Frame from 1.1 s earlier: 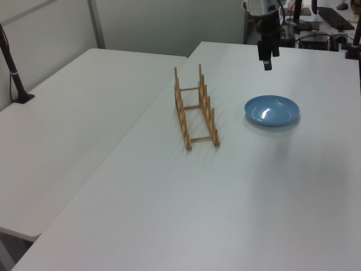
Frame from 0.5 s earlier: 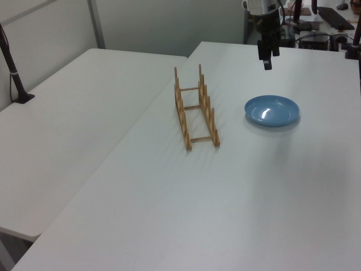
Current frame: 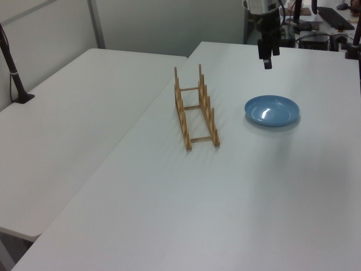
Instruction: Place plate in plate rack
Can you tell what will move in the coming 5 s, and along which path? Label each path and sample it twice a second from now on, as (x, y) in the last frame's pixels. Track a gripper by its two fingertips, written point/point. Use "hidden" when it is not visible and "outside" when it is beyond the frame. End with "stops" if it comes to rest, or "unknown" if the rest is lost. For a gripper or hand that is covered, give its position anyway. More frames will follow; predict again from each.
blue plate: (272, 111) (272, 111) (272, 111) (272, 111) (271, 110) (267, 107) (260, 87) (238, 43) (214, 47) (202, 76) (199, 91)
gripper: (276, 56)/(269, 69) (270, 61)/(262, 73) (271, 74)/(267, 83) (271, 90)/(270, 95) (271, 95)/(271, 99) (270, 98)/(270, 99) (263, 70)/(263, 71) (246, 20)/(246, 21) (225, 22)/(224, 23) (212, 49)/(211, 50) (207, 64)/(207, 66)

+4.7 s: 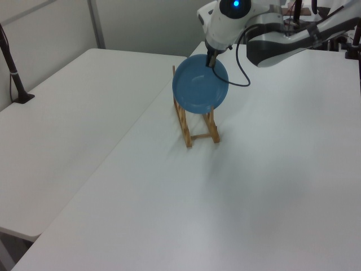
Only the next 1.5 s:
blue plate: (200, 84) (199, 96) (195, 102) (195, 102)
gripper: (209, 57)/(209, 58) (206, 69)/(206, 70) (206, 74)/(204, 85) (209, 78)/(197, 98)

